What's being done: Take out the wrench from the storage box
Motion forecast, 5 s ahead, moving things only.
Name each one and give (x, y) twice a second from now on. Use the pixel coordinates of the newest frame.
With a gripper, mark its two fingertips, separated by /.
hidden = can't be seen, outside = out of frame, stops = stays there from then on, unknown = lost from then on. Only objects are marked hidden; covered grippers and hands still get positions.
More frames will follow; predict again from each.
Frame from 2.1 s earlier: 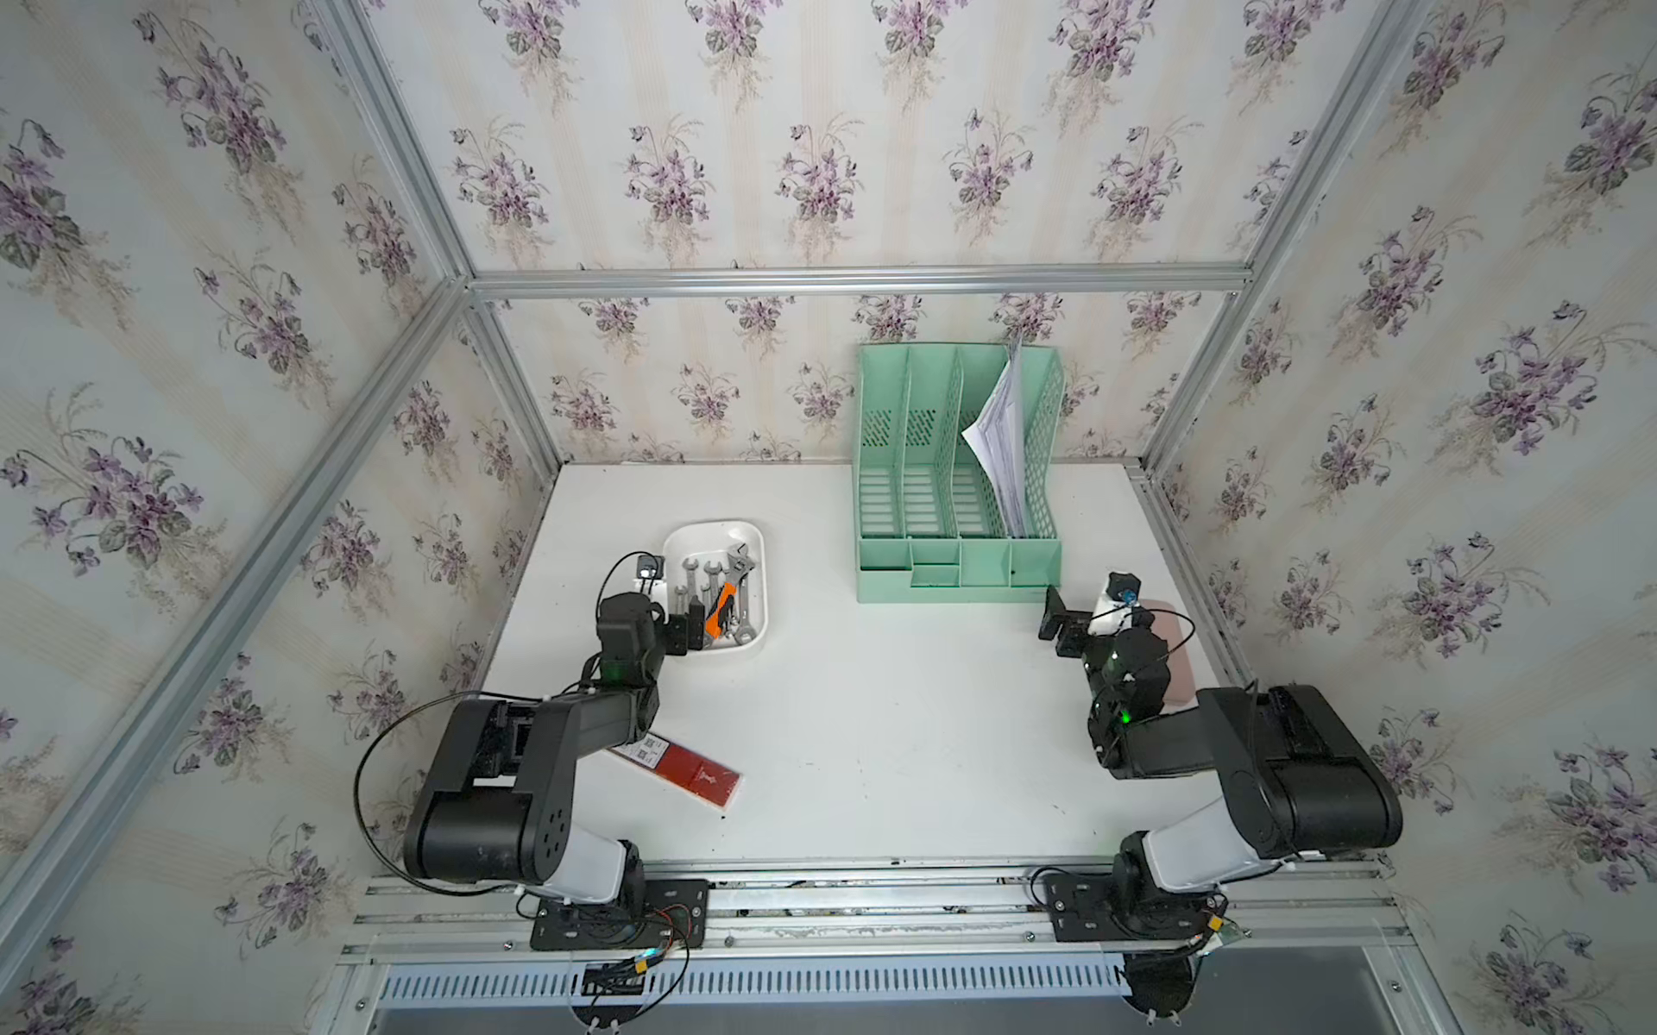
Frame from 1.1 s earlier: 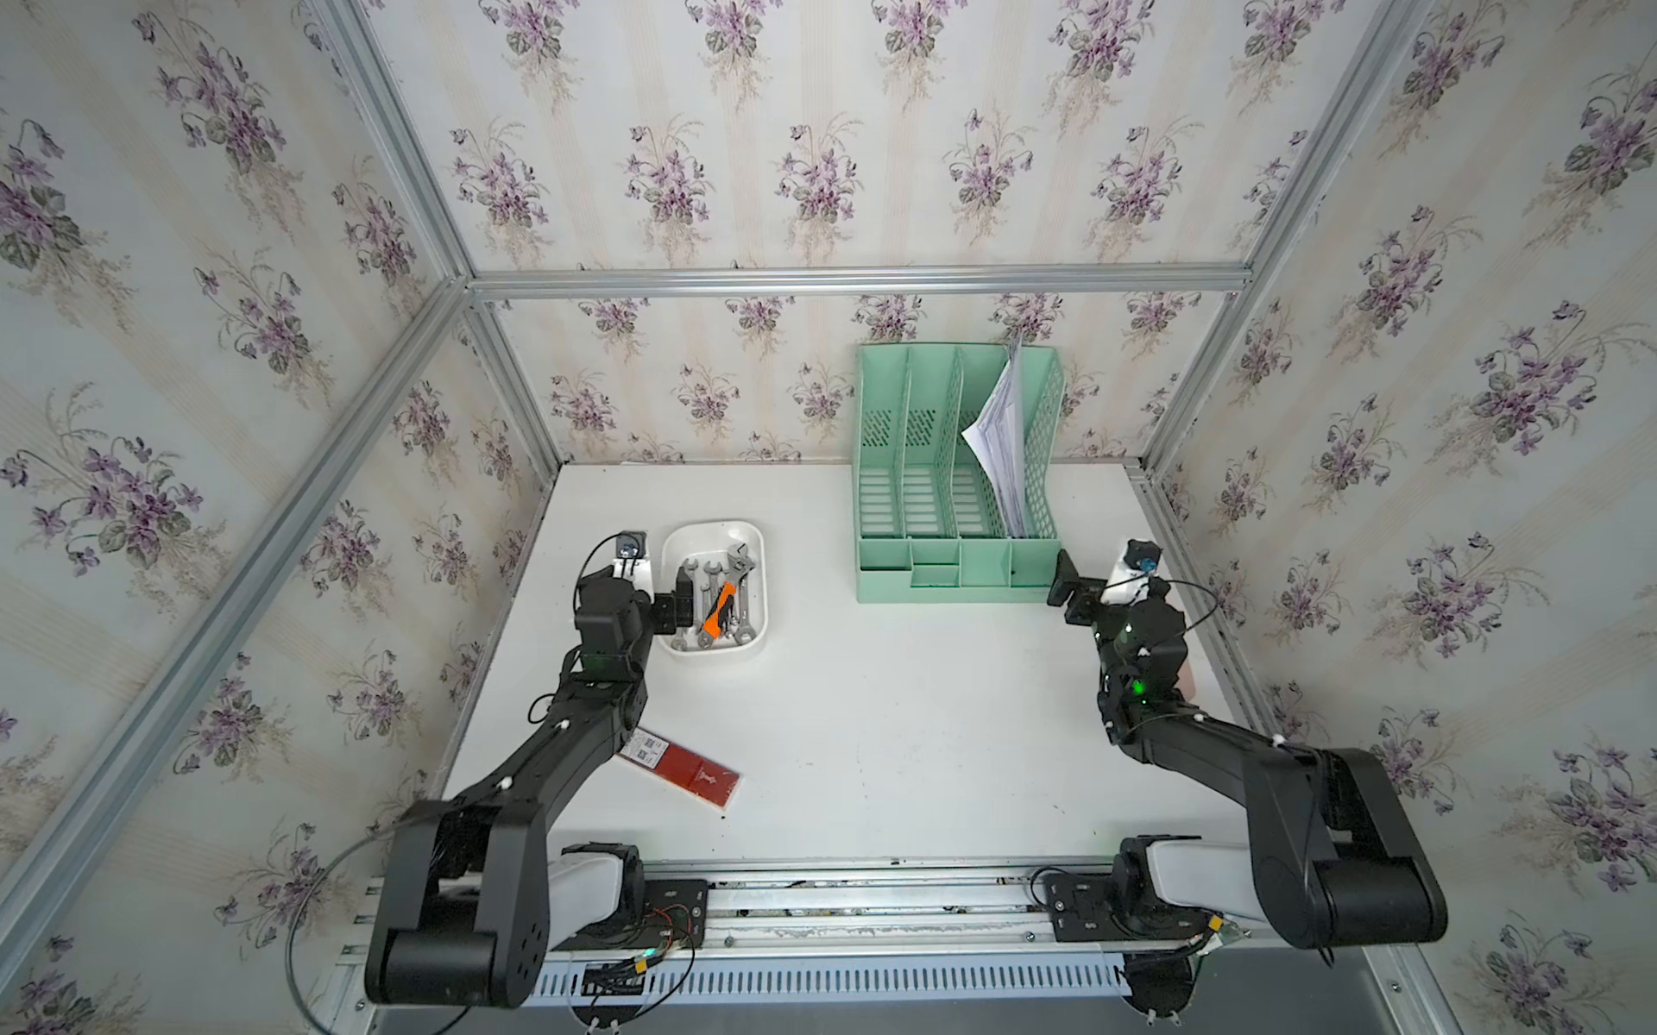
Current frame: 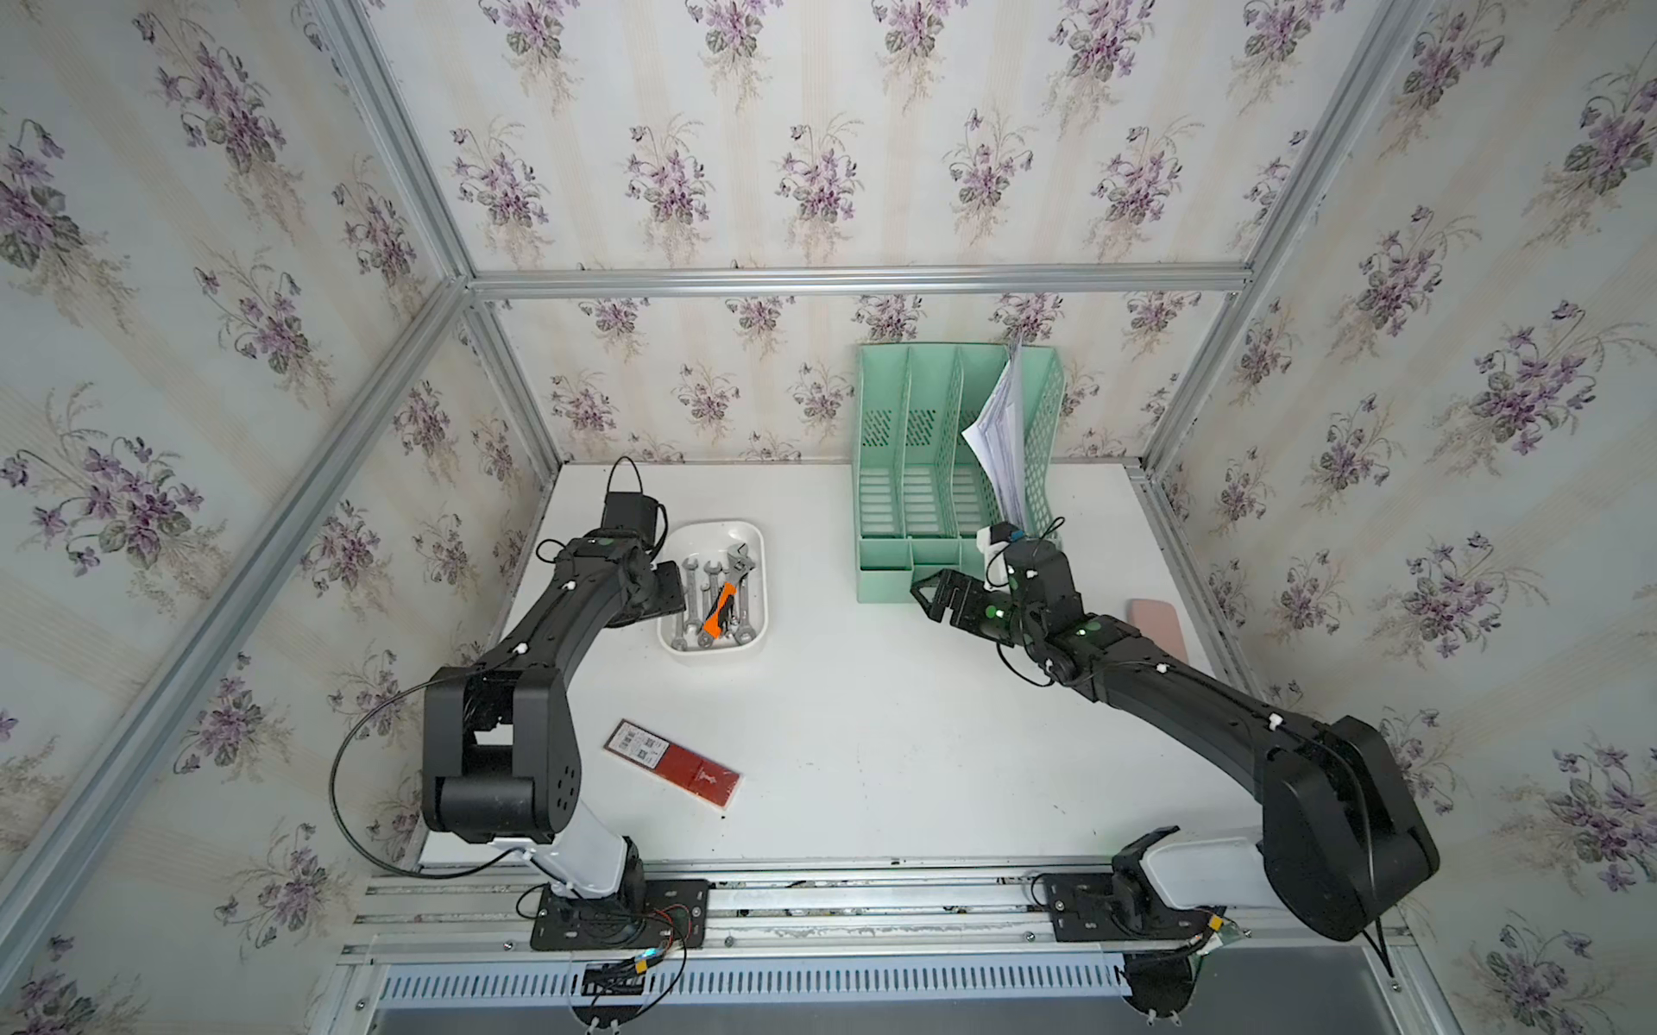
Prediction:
white storage box: (715, 585) (715, 585) (722, 587) (771, 619) (835, 671) (883, 683) stops
orange-handled adjustable wrench: (728, 595) (728, 595) (730, 598) (775, 631) (843, 682) (888, 693) (898, 696) (898, 696) (899, 696) stops
silver open-end wrench: (691, 598) (691, 598) (702, 600) (747, 632) (812, 677) (860, 686) stops
silver open-end wrench: (715, 600) (715, 600) (722, 603) (769, 633) (835, 682) (880, 693) stops
small combination wrench: (707, 611) (707, 611) (715, 613) (760, 644) (823, 694) (870, 706) stops
robot's left gripper: (638, 608)/(674, 600) (660, 617)/(671, 615) (671, 621)/(676, 619) (726, 652)/(731, 651) (778, 705)/(784, 705) (825, 708)/(830, 708) (815, 691)/(850, 689) (762, 664)/(811, 661) (749, 663)/(804, 660) (737, 667)/(794, 663) (733, 670)/(791, 665)
robot's right gripper: (912, 588)/(955, 604) (903, 590)/(946, 604) (894, 591)/(939, 604) (880, 601)/(926, 612) (885, 601)/(928, 613) (900, 640)/(937, 649) (888, 664)/(921, 670) (889, 685)/(926, 690) (877, 696)/(911, 699) (892, 695)/(908, 696) (894, 686)/(911, 687)

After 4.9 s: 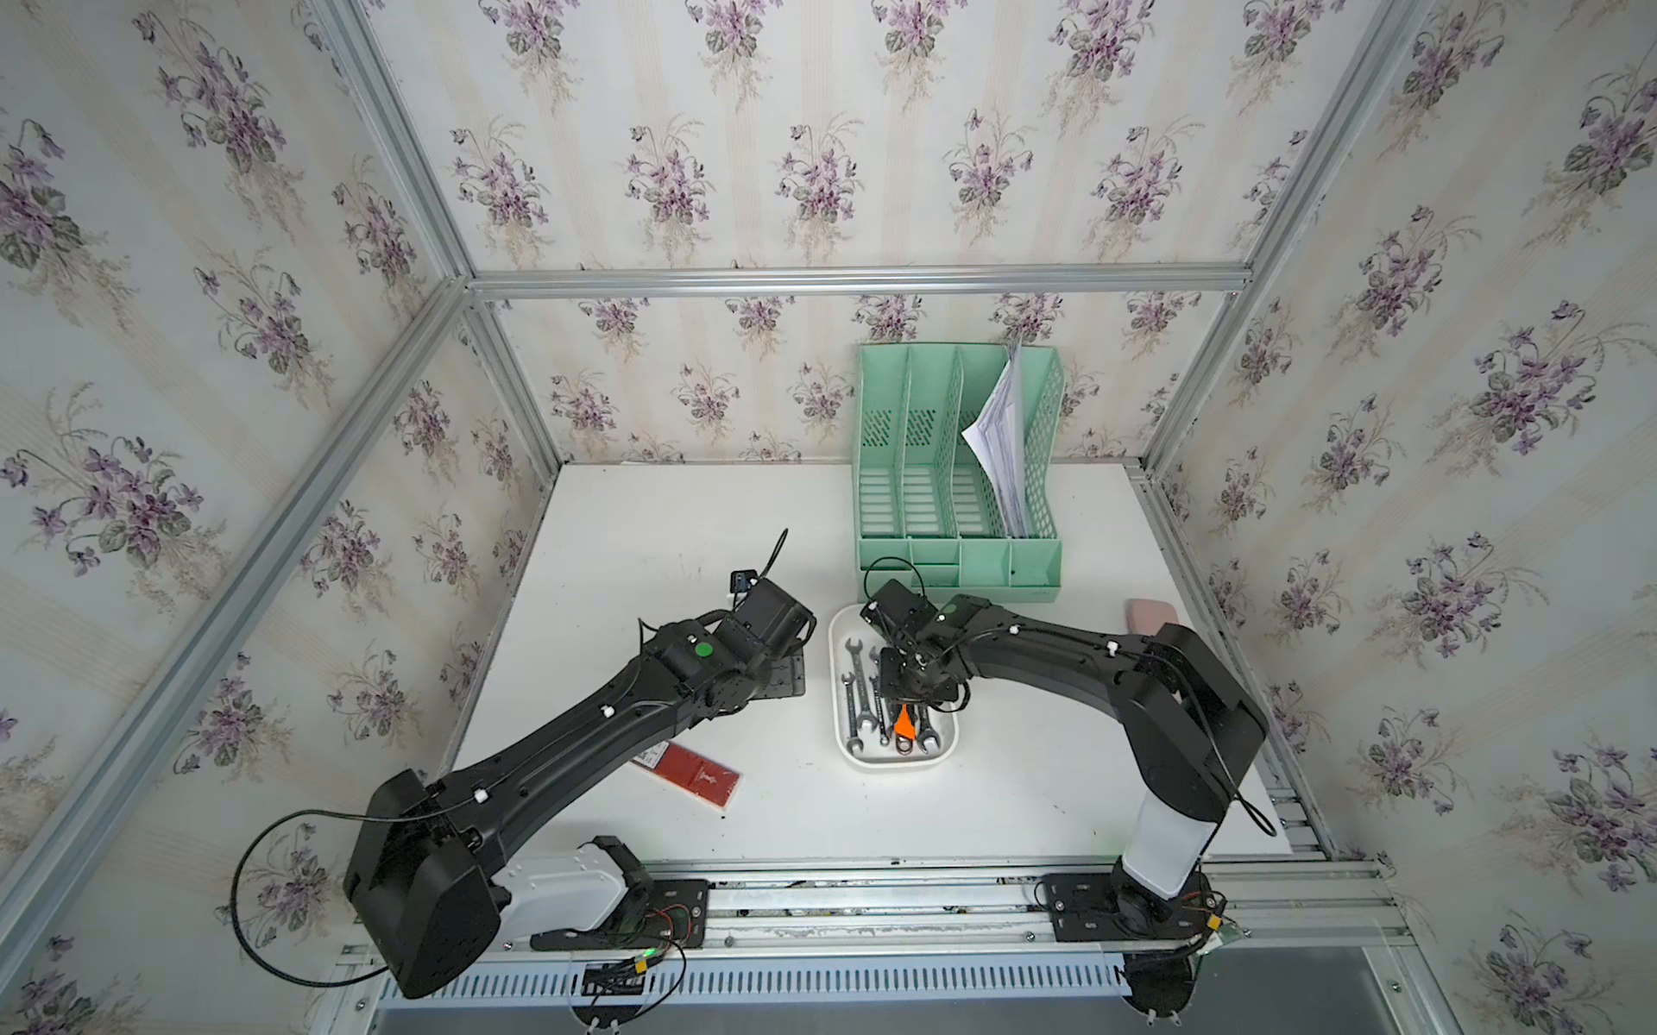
orange-handled adjustable wrench: (906, 693) (914, 657) (987, 657) (997, 693) (985, 689) stops
robot's left gripper: (733, 669)/(791, 665) (731, 670)/(790, 666) (732, 673)/(791, 669) (740, 672)/(798, 668) (761, 665)/(818, 665) (802, 635)/(851, 639) (868, 647)/(896, 652) (860, 676)/(879, 681) (856, 691)/(872, 693) stops
robot's right gripper: (895, 691)/(912, 692) (903, 649)/(921, 650) (983, 652)/(1001, 654) (990, 694)/(1006, 696) (977, 689)/(993, 691) (976, 642)/(1007, 646) (978, 626)/(1012, 633) (976, 637)/(1010, 643) stops

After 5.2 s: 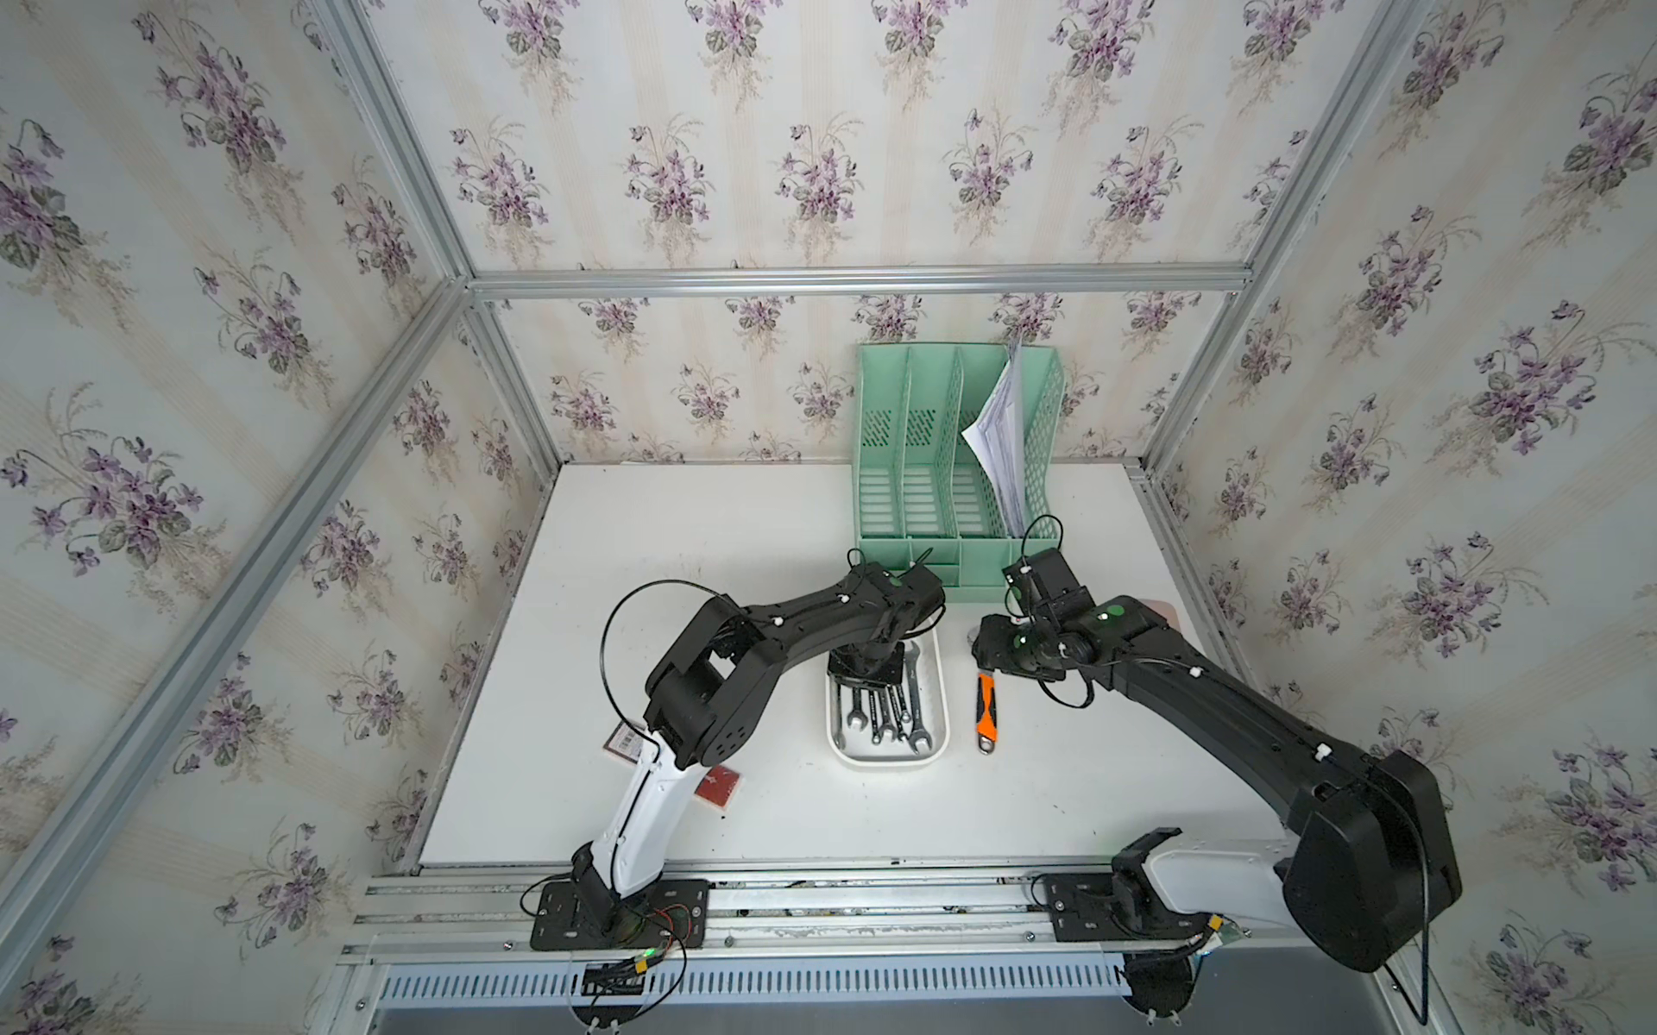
silver open-end wrench: (854, 686) (854, 682) (848, 658) (835, 635) (790, 661) (789, 686) stops
robot's left gripper: (851, 686)/(863, 688) (854, 683)/(862, 685) (857, 657)/(864, 659) (832, 629)/(841, 630) (784, 660)/(794, 661) (787, 689)/(796, 690) (780, 686)/(811, 687) (737, 641)/(797, 636) (702, 643)/(768, 636) stops
robot's right gripper: (974, 649)/(1009, 656) (974, 650)/(1009, 657) (974, 651)/(1009, 658) (973, 651)/(1009, 658) (971, 646)/(1006, 653) (966, 648)/(1001, 655) (952, 643)/(987, 650) (902, 639)/(937, 642) (871, 668)/(904, 668) (870, 686)/(891, 684) (873, 689)/(889, 688)

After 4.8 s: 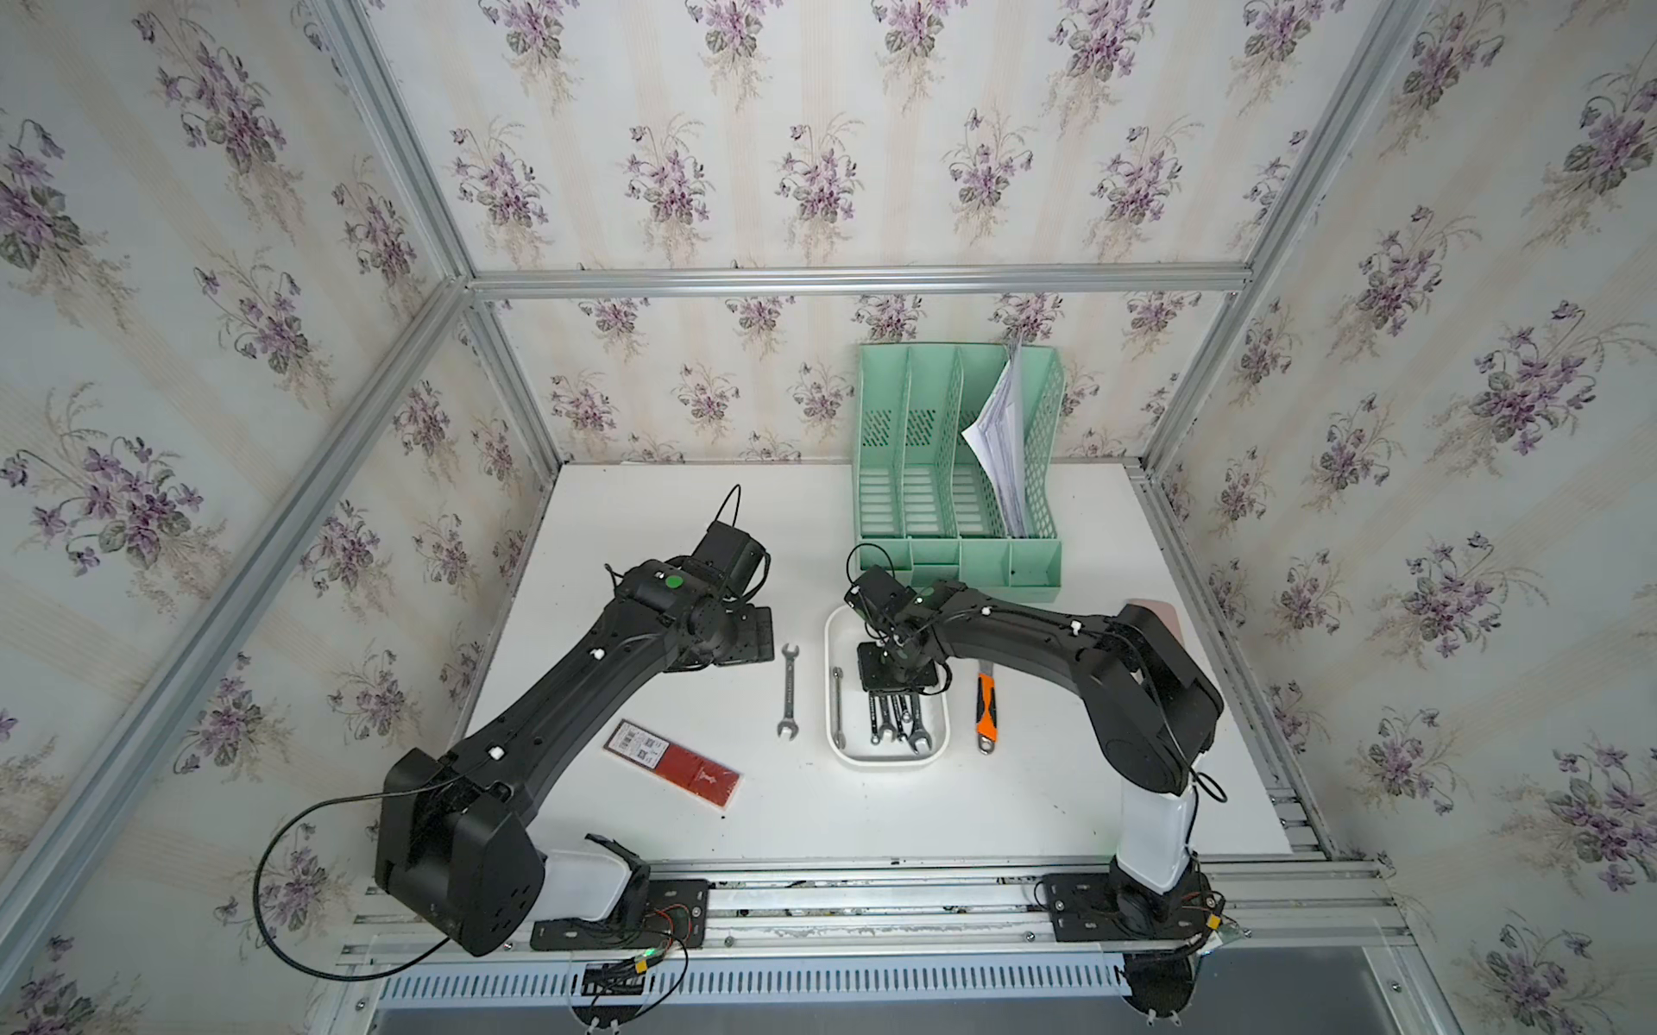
silver open-end wrench: (886, 693) (886, 693) (886, 693) (886, 693) (886, 692) (885, 688) (883, 670) (939, 641) (1008, 678) (1012, 702) (1012, 704)
robot's right gripper: (871, 689)/(889, 688) (873, 690)/(887, 689) (871, 689)/(886, 688) (879, 692)/(892, 691) (875, 692)/(889, 690) (877, 692)/(886, 691) (872, 665)/(881, 664) (928, 632)/(937, 631) (1004, 672)/(1013, 672) (1009, 700)/(1017, 701) (1004, 696)/(1024, 697)

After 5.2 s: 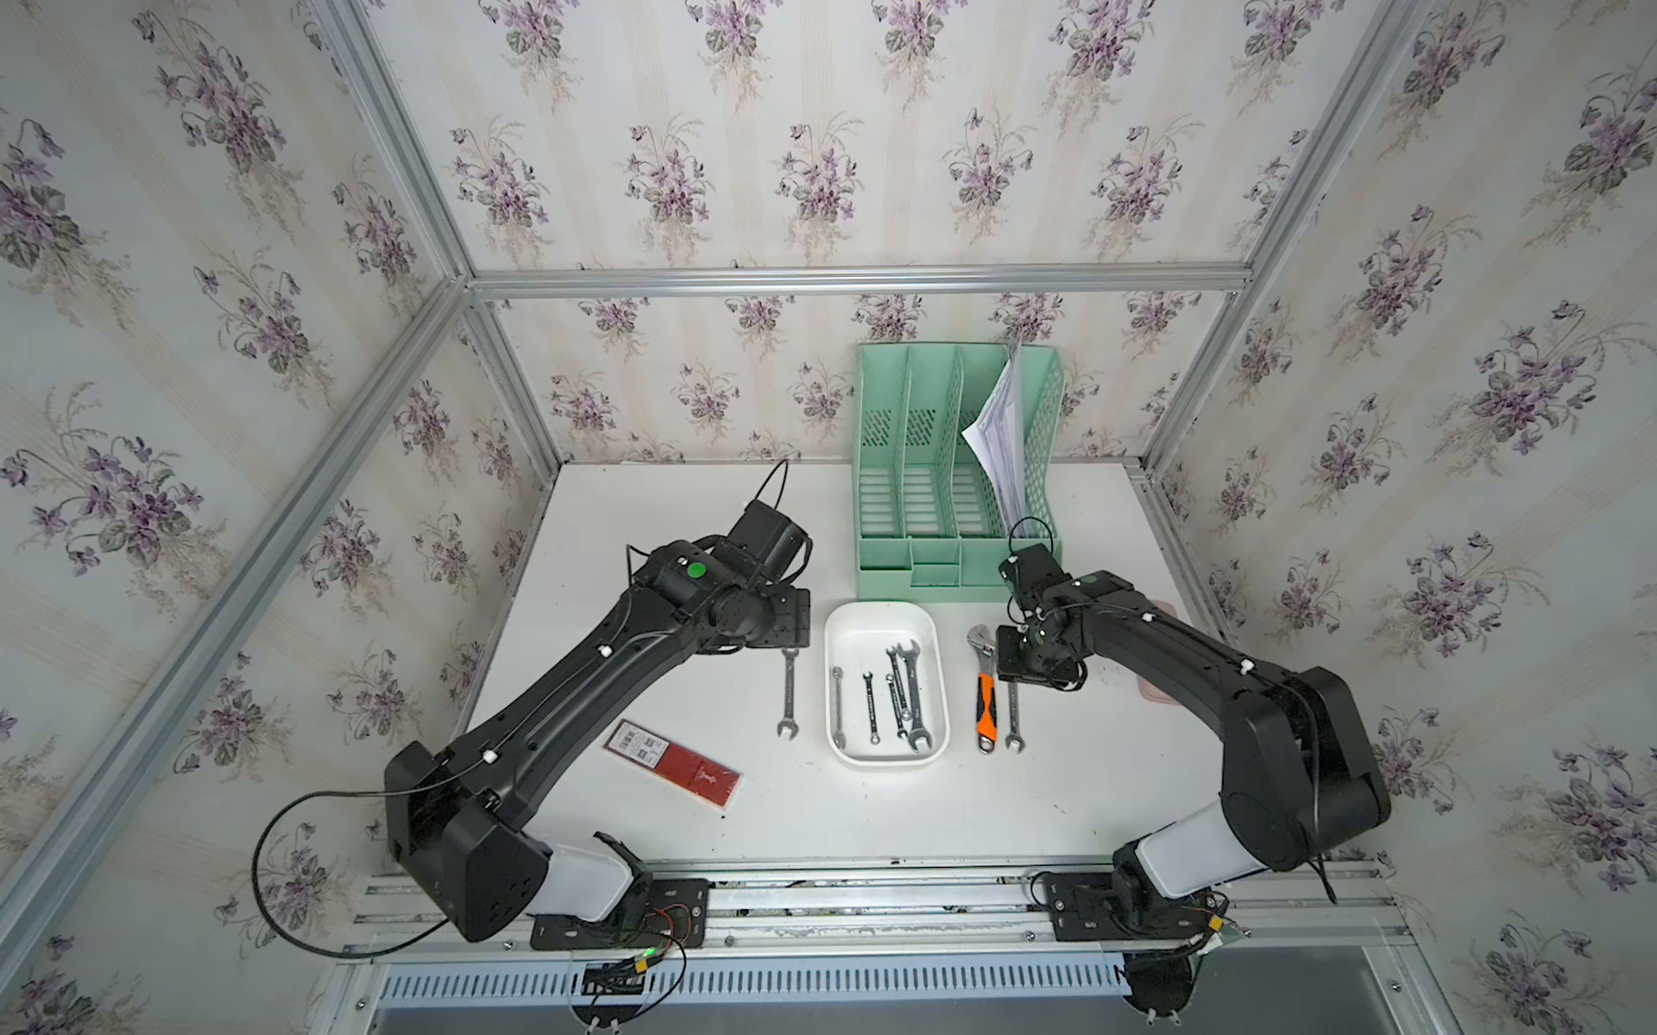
small combination wrench: (873, 709) (873, 709) (873, 709) (873, 709) (873, 709) (873, 709) (869, 708) (862, 694) (846, 665) (807, 663) (773, 682)
robot's left gripper: (739, 627)/(800, 625) (825, 636)/(879, 645) (865, 661)/(901, 669) (858, 692)/(886, 697) (860, 702)/(884, 706) (870, 707)/(881, 708) (871, 703)/(876, 704) (861, 687)/(867, 688) (849, 649)/(851, 649) (803, 642)/(805, 642) (775, 674)/(776, 674)
robot's right gripper: (1002, 674)/(1031, 678) (1001, 641)/(1031, 646) stops

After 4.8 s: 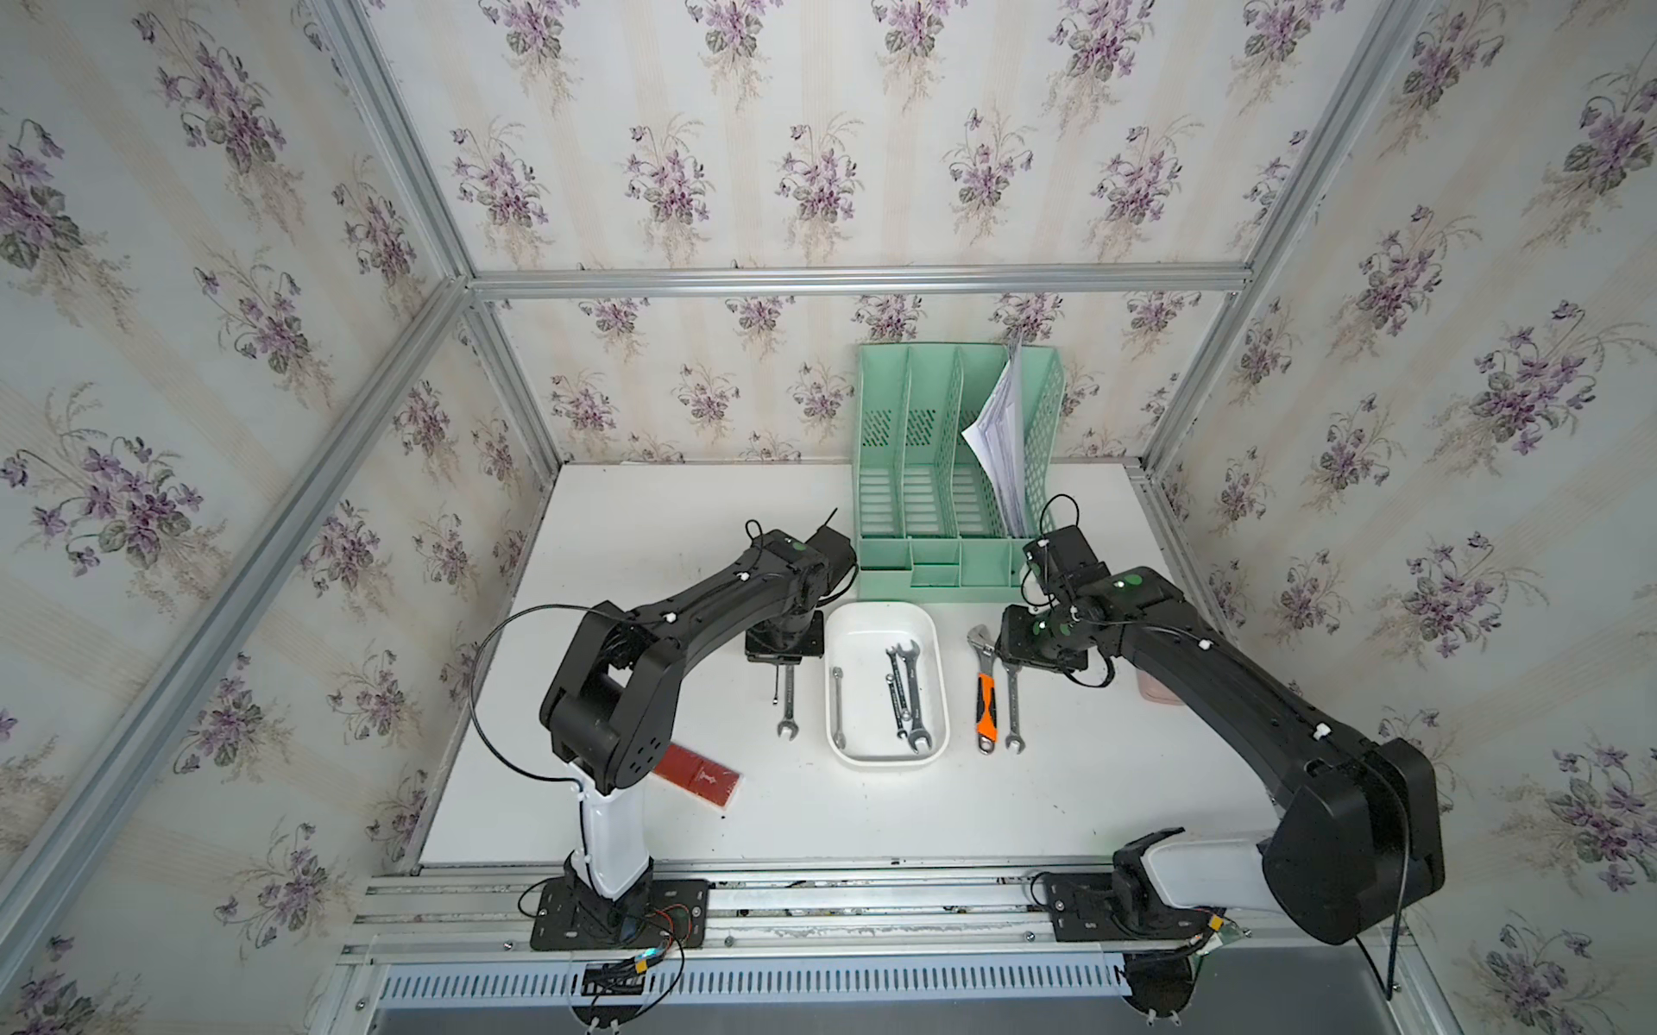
robot's left gripper: (779, 661)/(781, 661) (773, 682)/(775, 682) (765, 674)/(780, 674) (745, 634)/(785, 630) (698, 623)/(768, 614) (684, 636)/(756, 625) (688, 638)/(758, 628) stops
robot's right gripper: (996, 650)/(1026, 656) (994, 650)/(1023, 655) (989, 646)/(1018, 651) (958, 637)/(987, 640) (877, 663)/(905, 661) (870, 689)/(897, 685) (878, 703)/(903, 699) (884, 691)/(899, 689) stops

